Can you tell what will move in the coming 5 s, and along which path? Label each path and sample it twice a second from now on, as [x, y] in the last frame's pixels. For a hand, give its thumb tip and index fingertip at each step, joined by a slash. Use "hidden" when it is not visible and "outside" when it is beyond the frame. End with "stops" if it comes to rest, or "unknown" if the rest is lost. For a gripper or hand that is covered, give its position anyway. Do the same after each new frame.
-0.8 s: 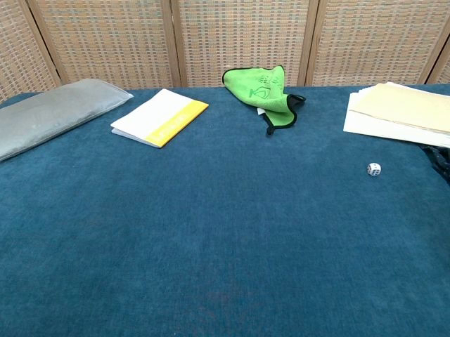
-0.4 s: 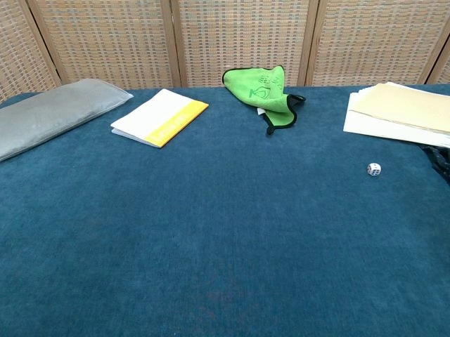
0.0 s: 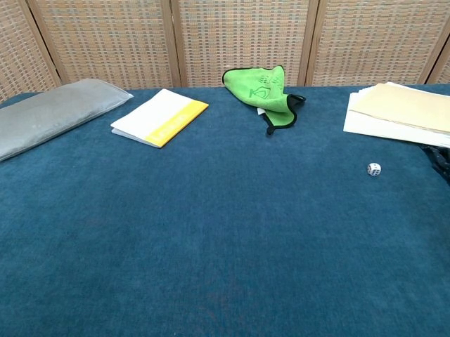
white die: [374, 169] [374, 169] [374, 169] [374, 169] [374, 169] [374, 169] [372, 169] [365, 159] [341, 158] [332, 174] [349, 189]
five-fingered robot hand: outside [415, 167]/[392, 126] [385, 158]/[372, 131] [387, 166]/[382, 145] [383, 171]/[378, 152] [380, 174]/[376, 157] [376, 174]/[373, 160] [368, 164]/[365, 152] [349, 153]/[339, 132] [352, 152]/[333, 113] [381, 159]/[357, 107]

